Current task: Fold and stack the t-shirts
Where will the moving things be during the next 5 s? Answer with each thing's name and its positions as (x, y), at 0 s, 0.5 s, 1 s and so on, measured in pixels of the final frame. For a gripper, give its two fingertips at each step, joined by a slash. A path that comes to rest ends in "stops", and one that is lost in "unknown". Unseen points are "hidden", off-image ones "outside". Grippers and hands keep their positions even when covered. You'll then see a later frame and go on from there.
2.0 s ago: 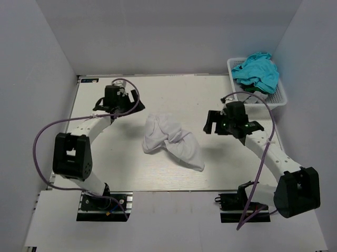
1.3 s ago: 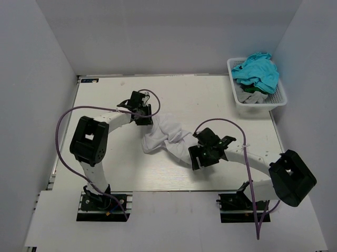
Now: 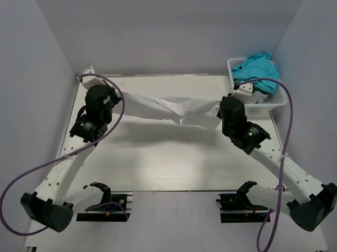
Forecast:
white t-shirt: (170, 110) (170, 115) (173, 124) (174, 118) (176, 110) (176, 107) (176, 107) (173, 108) (163, 111) (163, 115) (151, 142)
robot's left gripper: (113, 88)/(113, 88) (82, 103)/(82, 103) (101, 107)/(101, 107) (115, 100)/(123, 94) (107, 114)/(120, 105) (114, 125)/(127, 116) (122, 120)/(126, 118) (124, 112)/(124, 112) (109, 87)/(109, 87) (73, 81)/(73, 81) (46, 98)/(46, 98)
robot's right gripper: (226, 103)/(226, 103) (251, 95)/(251, 95) (237, 97)/(237, 97) (221, 81)/(223, 82) (209, 101)/(225, 101) (195, 133)/(210, 135) (193, 131)/(205, 136) (202, 126)/(202, 126) (223, 93)/(223, 93) (253, 85)/(253, 85) (266, 97)/(266, 97)

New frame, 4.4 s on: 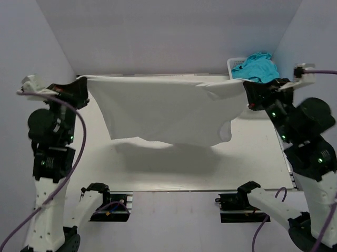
white t-shirt: (166, 109) (154, 136) (157, 140) (169, 133) (168, 126) (168, 122) (168, 120) stops
robot's left gripper: (84, 76)/(84, 76) (46, 97)/(46, 97) (84, 78)/(84, 78) (114, 97)/(115, 97) (108, 96)/(120, 87) (120, 116)/(133, 108) (122, 127)/(136, 120) (110, 125)/(123, 117) (105, 112)/(118, 105) (115, 103)/(128, 97) (122, 99)/(136, 95)
robot's right gripper: (246, 81)/(246, 81) (266, 97)/(266, 97) (236, 78)/(236, 78) (199, 84)/(200, 84) (193, 91)/(208, 92) (196, 124)/(210, 125) (194, 131)/(208, 133) (200, 129)/(214, 132) (203, 130)/(218, 132) (199, 106)/(214, 106) (195, 105)/(209, 106)

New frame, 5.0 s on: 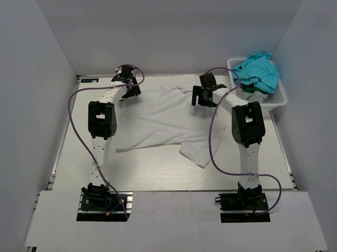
white t-shirt: (168, 119) (168, 112) (168, 112) (168, 112) (168, 112) (168, 112) (168, 111) (168, 115) (168, 121) (171, 118) (171, 115)
robot's left gripper: (122, 100)/(136, 95) (123, 92)/(136, 87) (109, 116)/(122, 106) (109, 149)/(119, 139) (111, 143)/(119, 135) (117, 136)/(117, 136) (117, 139)/(117, 139) (113, 140)/(113, 140) (114, 140)/(114, 140) (116, 124)/(116, 124) (114, 121)/(122, 110)
robot's right gripper: (195, 105)/(209, 106) (193, 97)/(207, 99) (193, 112)/(209, 113) (198, 141)/(213, 143) (197, 150)/(213, 151) (194, 158)/(208, 159) (207, 155)/(207, 155) (219, 154)/(219, 154) (215, 151)/(215, 151) (216, 123)/(216, 123) (205, 103)/(211, 104)

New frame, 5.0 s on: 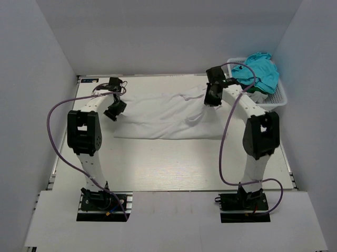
white t-shirt: (171, 115) (171, 115) (171, 115) (171, 116) (171, 123) (170, 130) stops
robot's left gripper: (115, 120)/(121, 112) (107, 109)/(116, 96) (117, 120)/(128, 109) (120, 121)/(131, 110) (121, 129)/(133, 118) (117, 145)/(129, 134) (104, 112)/(117, 101) (113, 116)/(117, 113) (117, 114)/(117, 114) stops
robot's right gripper: (207, 105)/(210, 105) (196, 109)/(210, 112) (179, 117)/(190, 120) (179, 111)/(191, 115) (198, 124)/(212, 128) (203, 142)/(217, 145) (199, 103)/(214, 104) (195, 99)/(210, 100) (196, 103)/(207, 104) (199, 104)/(199, 104) (202, 107)/(202, 107)

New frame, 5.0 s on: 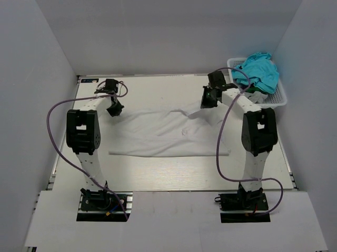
white t-shirt: (170, 132) (170, 136) (170, 138) (170, 140) (169, 141) (167, 143) (165, 143) (164, 143) (164, 144) (156, 135) (151, 126)
robot's left gripper: (118, 114)/(118, 114) (115, 118)/(115, 118) (115, 123)/(115, 123) (108, 137)/(117, 128) (109, 123)/(121, 110) (122, 137)/(134, 127) (112, 147)/(125, 137) (113, 132)/(126, 122) (121, 156)/(135, 148) (134, 161)/(149, 153) (165, 141)/(180, 136)
robot's right gripper: (202, 107)/(202, 107) (210, 121)/(210, 121) (209, 144)/(209, 144) (209, 147)/(216, 151) (205, 129)/(219, 135) (194, 126)/(206, 132) (197, 138)/(210, 144) (200, 131)/(214, 133) (192, 147)/(206, 149) (181, 118)/(193, 120) (175, 95)/(187, 95)

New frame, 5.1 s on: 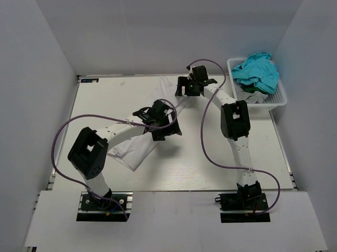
white t-shirt: (150, 124) (150, 125) (157, 128) (165, 131) (170, 133) (170, 133) (170, 133) (172, 134) stops
robot's left gripper: (165, 139)/(181, 134) (109, 122)/(126, 110) (94, 126)/(111, 112) (108, 122)/(126, 111) (124, 140)/(142, 135) (131, 157)/(148, 155) (133, 157)/(150, 155) (137, 155)/(154, 152) (163, 121)/(179, 118) stops
robot's right gripper: (176, 94)/(188, 94) (152, 103)/(164, 98) (130, 157)/(139, 149) (160, 163)/(170, 157) (167, 159)/(177, 150) (163, 173)/(170, 163) (169, 167)/(169, 167) (173, 173)/(173, 173) (175, 173)/(175, 173) (177, 173)/(177, 173) (183, 174)/(183, 174)

